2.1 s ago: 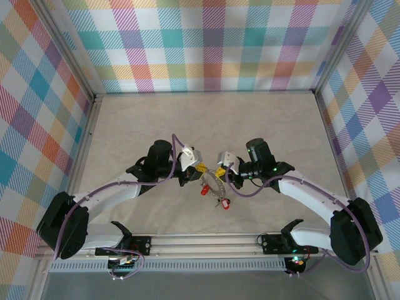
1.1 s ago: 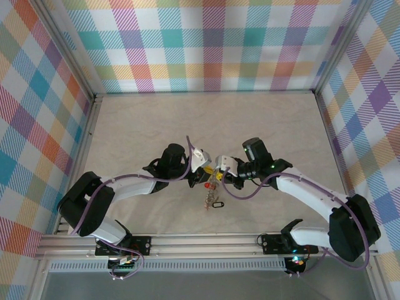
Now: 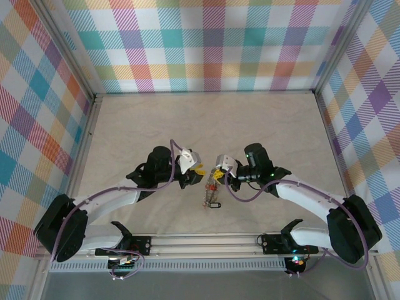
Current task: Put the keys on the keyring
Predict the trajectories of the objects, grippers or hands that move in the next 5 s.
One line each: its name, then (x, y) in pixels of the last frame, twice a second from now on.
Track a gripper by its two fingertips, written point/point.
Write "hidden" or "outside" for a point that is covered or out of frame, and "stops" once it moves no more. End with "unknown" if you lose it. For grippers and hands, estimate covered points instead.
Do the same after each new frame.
key with red tag: (211, 187) (211, 188) (212, 188) (213, 185) (212, 182) (211, 182) (211, 182) (211, 182) (211, 182) (211, 182) (204, 183)
robot's left gripper: (202, 166)/(205, 172) (201, 172)/(204, 179) (205, 168)/(207, 176) (208, 167)/(210, 174) (207, 176)/(207, 179) (208, 177)/(208, 181) (210, 179)/(210, 179) (210, 178)/(210, 179) (210, 179)/(210, 179) (211, 177)/(211, 180) (209, 177)/(209, 177)

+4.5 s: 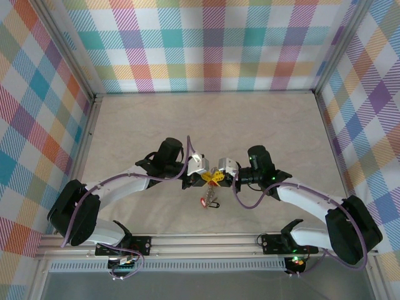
large metal keyring: (211, 186) (206, 183) (197, 176) (169, 152) (153, 144) (145, 141) (145, 141) (148, 142) stops
key with solid red tag: hidden hidden (140, 181) (140, 181) (140, 181) hidden hidden (159, 185) (159, 185) (160, 186) (165, 182)
key with red tag: (211, 182) (204, 183) (194, 178) (172, 154) (153, 147) (141, 148) (139, 149) (141, 149) stops
key with red and white tag: (204, 202) (204, 202) (199, 197) (171, 172) (157, 161) (154, 155) (157, 152) (161, 153) (161, 155) stops
key with black tag: (213, 204) (212, 202) (206, 195) (177, 171) (162, 162) (156, 157) (158, 153) stops
robot's left gripper: (211, 177)/(211, 180) (209, 177)/(209, 177) (195, 166)/(195, 167) (165, 142)/(165, 142) (146, 133)/(147, 133) (135, 130)/(135, 130) (136, 131)/(136, 131) (139, 133)/(139, 133) stops
robot's right gripper: (212, 179)/(212, 179) (212, 184)/(214, 169) (211, 173)/(220, 151) (201, 168)/(215, 156) (152, 188)/(157, 175) (134, 181)/(139, 173) (147, 184)/(152, 176) (184, 184)/(192, 176) (159, 180)/(171, 169) (164, 186)/(173, 171) (175, 183)/(181, 165)

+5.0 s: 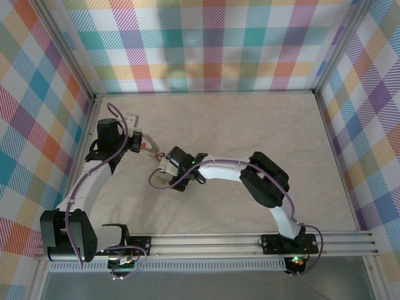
large metal keyring: (148, 145) (152, 145) (155, 145) (160, 146) (162, 147) (164, 148) (174, 154) (195, 166) (201, 176) stops
key with solid red tag: (165, 182) (192, 188) (214, 192) (213, 192) (215, 193) (215, 192) (217, 186) (219, 174) (218, 176) (211, 174) (207, 173)
key with red tag: (143, 146) (144, 148) (146, 150) (150, 151) (152, 152) (154, 154) (164, 159) (186, 167) (197, 175) (199, 175) hidden
key with red and white tag: (159, 156) (163, 157) (167, 158) (173, 158) (174, 159) (175, 161) (185, 169) (207, 185) (206, 197) (200, 199) (199, 200)
key with black tag: (161, 155) (163, 155) (166, 155) (172, 157) (173, 158) (173, 159) (181, 166) (204, 181) (210, 191) (207, 193) (207, 193)
robot's left gripper: (140, 133)/(140, 133) (140, 133)/(140, 133) (147, 134)/(147, 134) (153, 135)/(153, 135) (155, 136)/(155, 136) (157, 138)/(158, 138) (163, 140)/(163, 140) (190, 158)/(190, 158) (199, 168)/(199, 169) stops
robot's right gripper: (176, 183)/(182, 165) (216, 191)/(218, 174) (211, 192)/(210, 181) (210, 192)/(210, 184) (211, 190)/(211, 185) (212, 189)/(212, 187) (213, 186)/(213, 185) (217, 175)/(217, 175) (218, 173)/(218, 173) (210, 172)/(210, 172) (203, 170)/(203, 170)

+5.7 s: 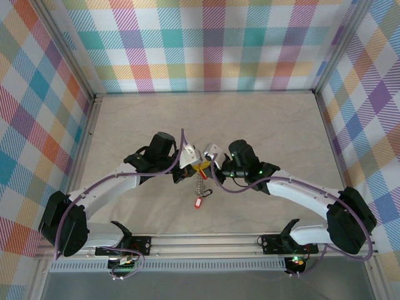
large metal keyring: (200, 177) (200, 176) (200, 175) (201, 175) (204, 177) (205, 179) (204, 180) (205, 180) (207, 179) (207, 182) (209, 183)
key with solid red tag: (202, 172) (203, 172) (203, 171) (202, 170) (200, 172) (201, 175) (202, 177) (206, 178) (213, 177) stops
key with red and white tag: (198, 202) (199, 200) (199, 198) (202, 197) (207, 200) (210, 202) (210, 205) (208, 204) (205, 202) (206, 206) (206, 207)
key with black tag: (207, 193) (206, 193) (206, 193) (206, 194) (208, 195) (209, 198) (207, 200) (206, 199) (205, 198) (205, 200) (207, 202)
robot's left gripper: (198, 169)/(198, 170) (198, 168)/(198, 168) (198, 167)/(198, 167) (200, 165)/(200, 165) (202, 168)/(202, 169) (203, 170)/(203, 170) (204, 172)/(204, 172) (203, 171)/(203, 173) (203, 170)/(204, 173) (206, 172)/(207, 176) (208, 172)/(208, 175)
robot's right gripper: (201, 168)/(201, 168) (201, 166)/(201, 166) (204, 167)/(204, 167) (206, 168)/(210, 164) (212, 168)/(214, 163) (208, 174)/(209, 167) (206, 176)/(206, 172) (207, 173)/(207, 173) (209, 171)/(209, 170) (210, 175)/(210, 174) (210, 176)/(210, 176)

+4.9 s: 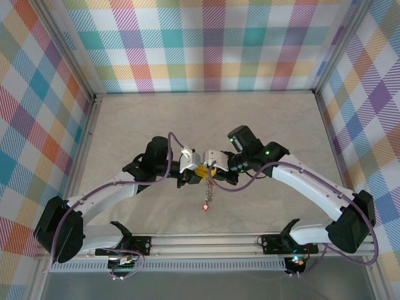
robot's right gripper: (210, 175)/(210, 175) (211, 176)/(211, 176) (211, 179)/(211, 176) (217, 183)/(217, 178) (212, 180)/(212, 177) (210, 180)/(210, 179) (213, 179)/(213, 178) stops

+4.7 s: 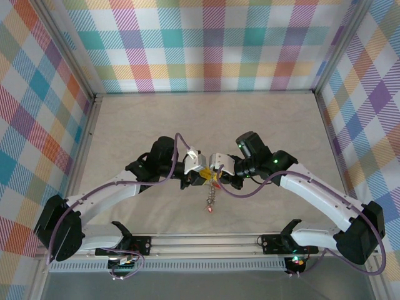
key with red and white tag: (210, 209) (209, 208) (211, 207) (212, 207) (208, 206) (208, 203) (210, 204) (212, 204) (207, 203) (211, 202) (201, 202)
robot's left gripper: (211, 175)/(211, 178) (213, 175)/(213, 177) (214, 176)/(214, 177) (216, 174)/(216, 174) (216, 173)/(216, 173) (215, 170)/(215, 171) stops
robot's right gripper: (215, 178)/(215, 178) (214, 177)/(214, 177) (218, 178)/(219, 174) (218, 178)/(219, 175) (216, 178)/(217, 174) (218, 178)/(219, 175) (219, 178)/(220, 173) (221, 175)/(221, 170) (217, 173)/(218, 171) (215, 173)/(216, 169) (215, 173)/(215, 172)

